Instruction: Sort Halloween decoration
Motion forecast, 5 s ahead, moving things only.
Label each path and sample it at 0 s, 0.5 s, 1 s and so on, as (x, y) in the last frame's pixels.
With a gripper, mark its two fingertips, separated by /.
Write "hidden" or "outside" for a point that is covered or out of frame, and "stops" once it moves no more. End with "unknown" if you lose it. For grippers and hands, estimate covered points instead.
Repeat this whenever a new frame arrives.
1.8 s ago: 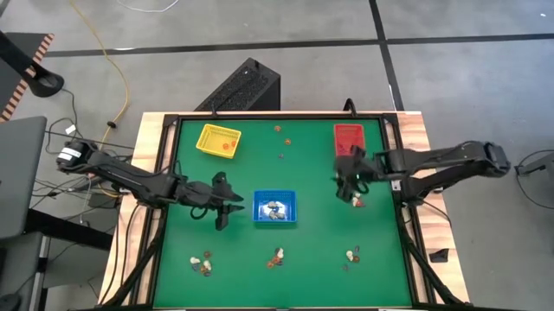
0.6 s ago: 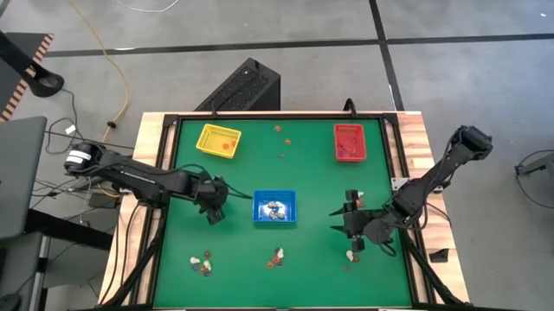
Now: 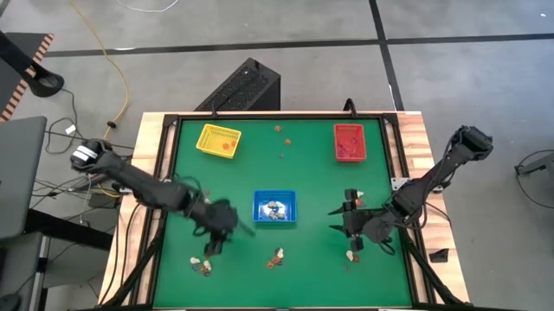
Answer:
purple bat decoration: (207, 273) hidden hidden hidden hidden hidden (323, 180) (351, 149) (351, 143) stops
robot's left gripper: (232, 239)/(231, 246) (213, 268)/(213, 275) (209, 272)/(208, 279) (209, 274)/(208, 282) (209, 275)/(209, 279) (227, 267)/(227, 267) (309, 196)/(309, 196) (352, 147)/(352, 147) (349, 139)/(351, 143) (297, 127)/(299, 134) (245, 141)/(247, 145)
robot's right gripper: (330, 226)/(329, 215) (326, 220)/(326, 208) (326, 220)/(326, 208) (326, 220)/(326, 208) (325, 220)/(325, 208) (328, 224)/(327, 212) (343, 233)/(341, 221) (350, 215)/(351, 203) (351, 208)/(352, 197) (352, 216)/(353, 205) (357, 241)/(359, 232)

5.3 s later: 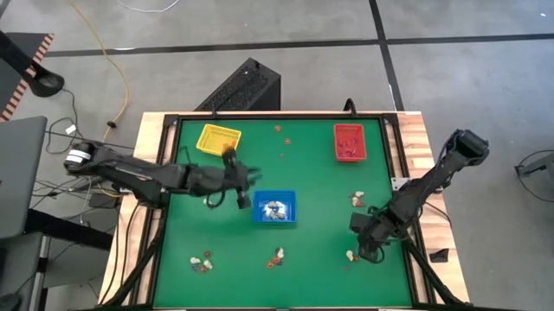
white ghost decoration: (355, 201) hidden hidden hidden hidden hidden hidden hidden hidden hidden (300, 223)
white ghost decoration: (359, 194) hidden hidden hidden hidden hidden hidden (346, 200) (346, 200) hidden hidden
robot's left gripper: (262, 176)/(263, 180) (248, 172)/(249, 176) stops
robot's right gripper: (360, 246)/(363, 236) (358, 211)/(365, 205) (354, 196)/(361, 190) (362, 197)/(366, 189) (361, 199)/(365, 191) (354, 198)/(358, 190) (355, 198)/(359, 189) (359, 198)/(361, 189) (360, 196)/(361, 191) (331, 200)/(331, 198) (301, 216)/(301, 213)

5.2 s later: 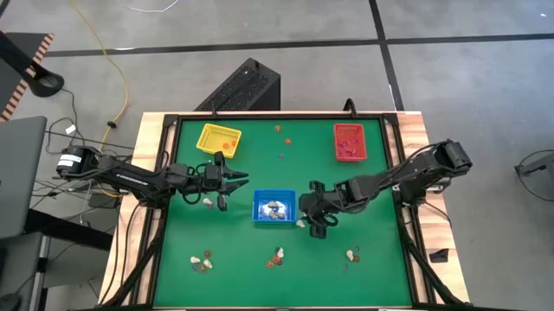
white ghost decoration: (300, 223) (300, 223) (300, 223) (300, 223) (302, 226) (297, 219) (291, 210) (287, 204) stops
robot's right gripper: (301, 221)/(301, 212) (303, 223)/(305, 211) (294, 228)/(297, 215) (296, 227)/(300, 217) (297, 229)/(299, 223) (288, 219)/(289, 212) (276, 219)/(278, 206) (321, 250)/(321, 236) (356, 260)/(360, 247) (362, 250)/(366, 238) (357, 249)/(361, 238)

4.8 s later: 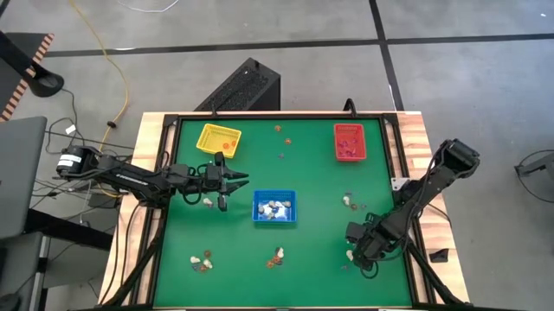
robot's left gripper: (249, 176)/(249, 181) (249, 176)/(249, 181) (249, 176)/(249, 181) (249, 176)/(249, 180) (248, 175)/(249, 179) (248, 176)/(249, 180) (233, 152)/(236, 155) (222, 156)/(224, 159) (211, 146)/(214, 149) (214, 161)/(216, 164) (217, 172)/(219, 175)
robot's right gripper: (359, 251)/(362, 240) (358, 248)/(361, 240) (357, 247)/(357, 245) (356, 243)/(356, 243) (336, 210)/(336, 210) (343, 152)/(343, 152) (346, 132)/(347, 131) (346, 132)/(347, 131) (348, 134)/(349, 133) (343, 136)/(350, 130) (310, 158)/(314, 149)

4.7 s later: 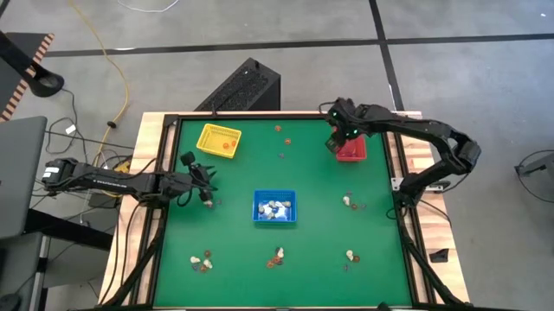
orange pumpkin decoration: (270, 264) (270, 264) (270, 264) (270, 264) (270, 264) (270, 264) hidden hidden hidden hidden (239, 172)
robot's left gripper: (216, 168)/(217, 171) (217, 172)/(219, 175) (217, 171)/(219, 175) (217, 172)/(219, 175) (221, 175)/(223, 178) (230, 178)/(230, 181) (235, 187)/(235, 191) (241, 190)/(240, 195) (240, 190)/(240, 195) (241, 191)/(240, 195) (234, 181)/(234, 185)
robot's right gripper: (333, 139)/(340, 132) (296, 174)/(299, 164) (290, 211)/(290, 200) (288, 257)/(284, 245) (280, 266)/(275, 256) (274, 267)/(269, 257) (271, 270)/(266, 260) (272, 270)/(268, 260) (273, 266)/(270, 260) (263, 245)/(261, 240) (234, 173)/(235, 168)

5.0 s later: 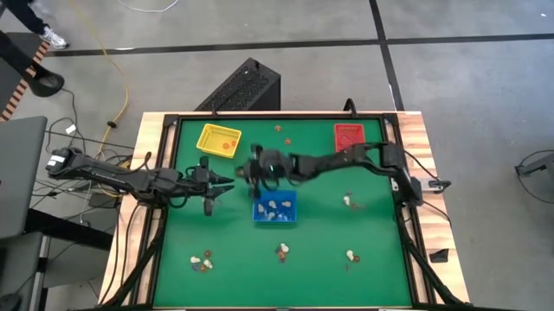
orange pumpkin decoration: (239, 172) (221, 136) (217, 138) stops
robot's left gripper: (234, 181)/(234, 185) (231, 179)/(232, 184) (231, 179)/(232, 183) (231, 177)/(232, 182) (259, 170)/(260, 174) (272, 177)/(273, 181) (261, 192)/(261, 196) (211, 187)/(216, 195) (218, 201)/(220, 211) (219, 201)/(221, 209) (220, 201)/(221, 204)
robot's right gripper: (234, 173)/(235, 168) (220, 138)/(221, 133) (231, 134)/(234, 124) (291, 153)/(290, 144) (315, 187)/(315, 177) (324, 208)/(322, 197) stops

